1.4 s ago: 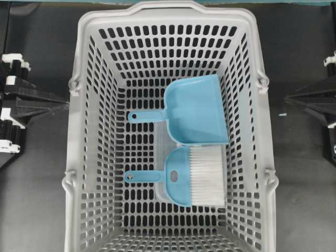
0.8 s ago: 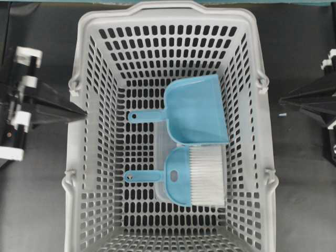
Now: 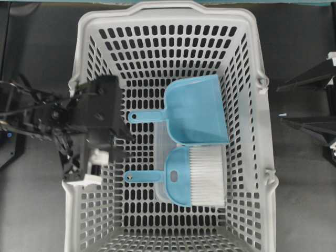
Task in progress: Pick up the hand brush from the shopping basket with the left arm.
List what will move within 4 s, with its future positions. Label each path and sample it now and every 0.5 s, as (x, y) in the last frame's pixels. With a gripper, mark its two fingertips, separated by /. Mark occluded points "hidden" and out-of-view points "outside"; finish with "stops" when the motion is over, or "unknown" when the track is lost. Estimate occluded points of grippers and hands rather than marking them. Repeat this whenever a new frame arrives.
blue hand brush with white bristles: (185, 176) (185, 176) (185, 176) (184, 177) (184, 179) (190, 175) (198, 169) (203, 169) (209, 172)
robot's left gripper: (136, 138)/(134, 160) (153, 149)/(149, 190) (147, 161)/(149, 197) (147, 166)/(148, 192) (148, 175)/(146, 187) (149, 169)/(148, 184) (153, 162)/(151, 180) (156, 163)/(154, 180) (162, 166)/(160, 184)

